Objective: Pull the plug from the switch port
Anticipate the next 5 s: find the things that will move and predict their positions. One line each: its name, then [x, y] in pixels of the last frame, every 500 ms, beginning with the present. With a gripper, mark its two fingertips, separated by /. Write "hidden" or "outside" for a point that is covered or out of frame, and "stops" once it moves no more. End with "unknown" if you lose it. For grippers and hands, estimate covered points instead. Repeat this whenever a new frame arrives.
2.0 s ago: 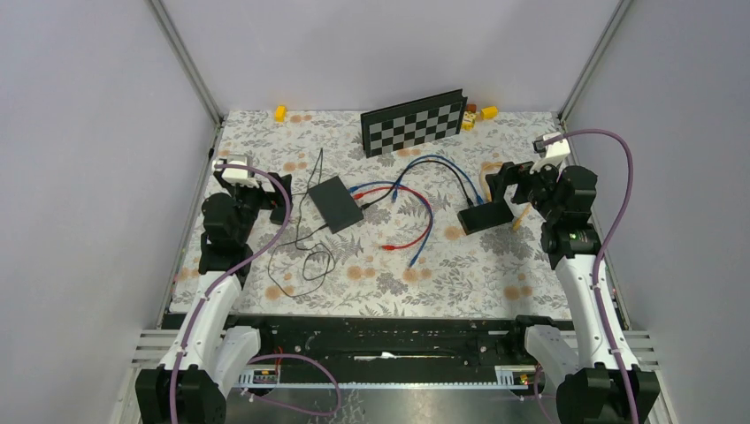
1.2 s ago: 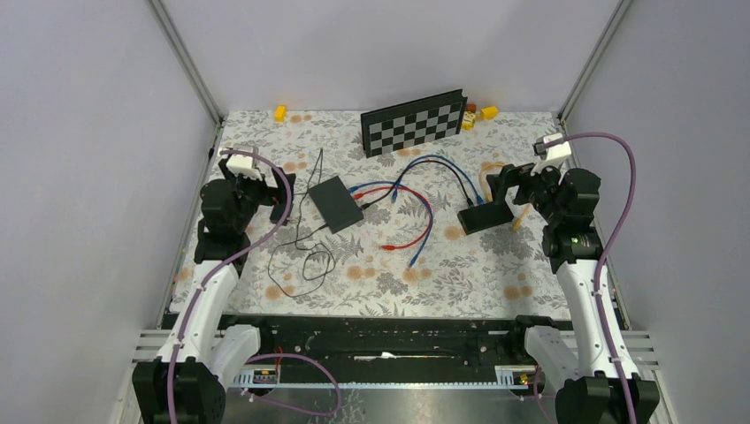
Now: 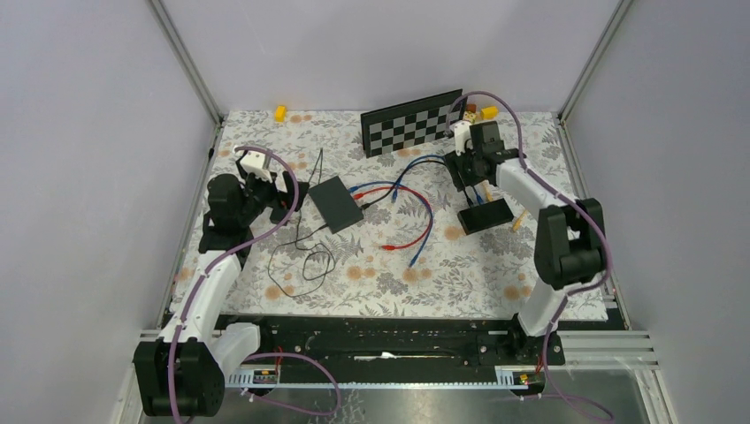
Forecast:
small black network switch: [485, 216] [477, 220] [467, 226] [465, 238] [473, 249] [473, 249] [473, 249] [469, 242] [458, 226] [450, 214] [451, 215]
yellow ethernet cable: [505, 191] [493, 192] [478, 193] [469, 197] [466, 199] [466, 199] [466, 199] [462, 195] [450, 187] [442, 180] [442, 180]
blue ethernet cable: [436, 175] [428, 179] [420, 183] [409, 196] [401, 210] [401, 210] [401, 210] [399, 207] [395, 202] [392, 199] [388, 201]
black ethernet cable: [420, 180] [415, 182] [409, 184] [409, 193] [414, 201] [414, 201] [414, 201] [411, 198] [404, 190] [399, 184] [398, 185]
left gripper: [281, 224]/[307, 183] [282, 224]/[308, 183] [282, 224]/[309, 184] [282, 224]/[309, 184] [282, 224]/[309, 184] [282, 224]/[309, 184] [282, 224]/[309, 184] [298, 222]/[322, 184] [336, 217]/[353, 184] [363, 213]/[375, 186] [364, 215]/[376, 196]
right gripper: [461, 191]/[446, 158] [445, 201]/[443, 181] [430, 214]/[441, 210] [420, 236]/[443, 238] [427, 251]/[457, 259] [453, 234]/[475, 245] [468, 242]/[477, 223] [473, 239]/[472, 203] [463, 220]/[458, 183] [456, 207]/[448, 170] [457, 210]/[449, 173]

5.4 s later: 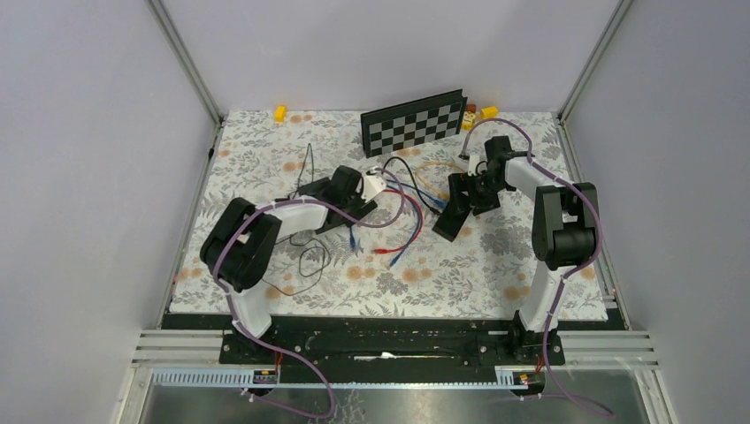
small black network switch: [452, 217] [451, 216] [449, 216] [449, 216] [449, 216] [447, 221] [443, 229] stops
large dark grey network switch: [321, 205] [312, 205] [304, 205] stops
yellow ethernet cable: [443, 180] [439, 182] [436, 184] [437, 184] [437, 185] [435, 189] [432, 194] [431, 197] stops
red ethernet cable: [391, 218] [381, 224] [370, 229] stops
blue ethernet cable: [391, 218] [381, 223] [370, 228] stops
blue ethernet cable: [384, 204] [376, 207] [368, 211] [368, 211] [368, 211] [368, 213] stops
black ethernet cable: [397, 186] [390, 190] [383, 194] [383, 196] [383, 198] [382, 203] [379, 211] stops
thin black power cord with adapter: [295, 233] [288, 228] [281, 224] [278, 223] stops
left gripper: [364, 216]/[377, 204] [367, 213]/[380, 193] [369, 211]/[383, 182] [397, 205]/[411, 189] [426, 199]/[440, 197] [422, 206]/[436, 205] [416, 213]/[430, 211] stops

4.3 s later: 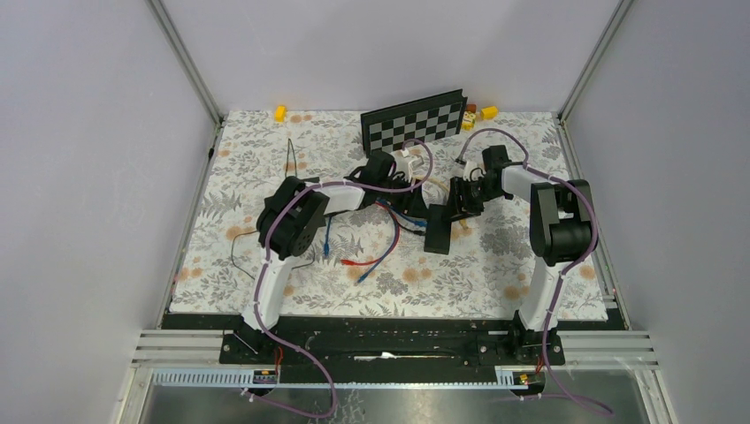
right gripper: [449, 219]/[452, 180] [449, 219]/[452, 180] [449, 219]/[452, 180] [449, 219]/[452, 180] [449, 219]/[452, 180] [448, 216]/[449, 178] [448, 214]/[448, 177] [451, 240]/[437, 205] [451, 261]/[425, 230] [452, 257]/[427, 225] [456, 252]/[430, 218]

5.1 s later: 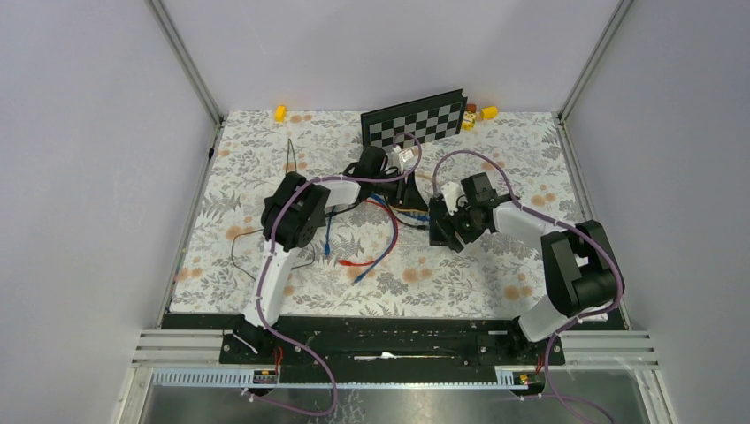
right gripper: [457, 251]/[431, 217] [462, 248]/[435, 214] [462, 248]/[435, 214] [462, 248]/[435, 214] [461, 248]/[435, 212] [466, 227]/[441, 198] [453, 223]/[437, 189] [443, 216]/[436, 180] stops

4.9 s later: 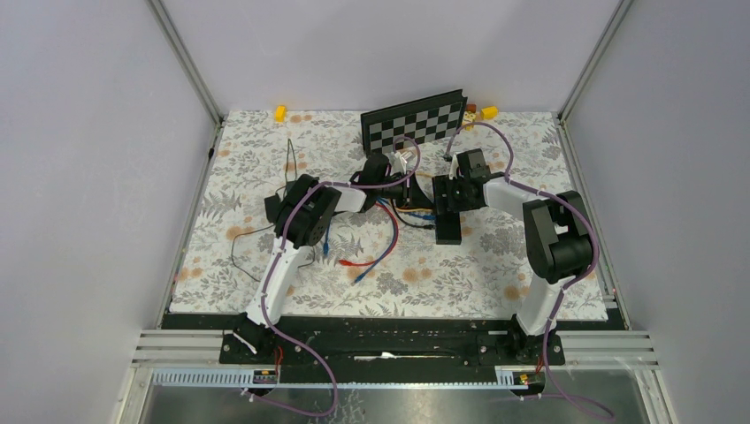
left gripper: [425, 208]/[435, 207] [425, 208]/[435, 207] [425, 209]/[435, 208] [425, 210]/[435, 208] [425, 211]/[435, 208] [425, 211]/[435, 208] [425, 211]/[435, 209] [425, 211]/[434, 210] [423, 213]/[430, 211] [418, 205]/[425, 204] [418, 193]/[425, 192]

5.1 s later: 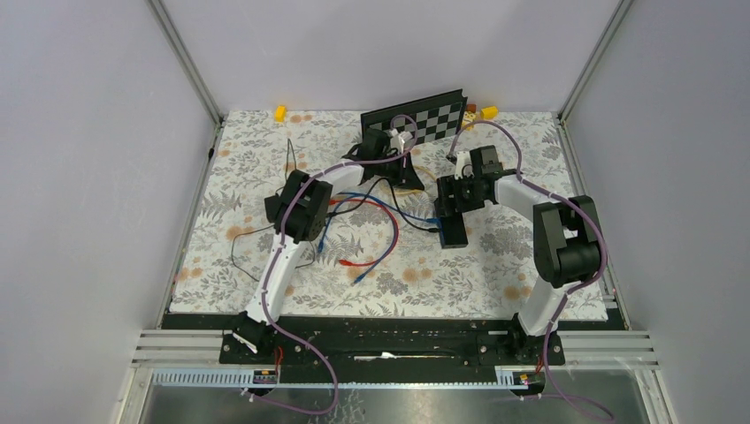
small black network switch: [451, 224] [448, 224] [446, 224] [438, 223] stops
yellow ethernet cable: [418, 183] [419, 183] [419, 183] [420, 183] [420, 183] [423, 182] [456, 172] [481, 170] [491, 170] stops
left gripper: [418, 190]/[425, 189] [406, 187]/[418, 187] [393, 184]/[411, 185] [375, 179]/[398, 180] [371, 181]/[394, 181] [387, 189]/[405, 184] [393, 184]/[411, 176] [398, 177]/[414, 167] [399, 176]/[417, 167] [405, 193]/[422, 179] [412, 216]/[429, 195]
right gripper: [443, 216]/[439, 178] [442, 207]/[438, 170] [442, 198]/[438, 161] [439, 187]/[432, 152] [431, 192]/[420, 162] [442, 185]/[434, 166] [487, 178]/[481, 161] [507, 178]/[501, 159] [508, 183]/[503, 153] [494, 194]/[496, 159] [473, 207]/[485, 169]

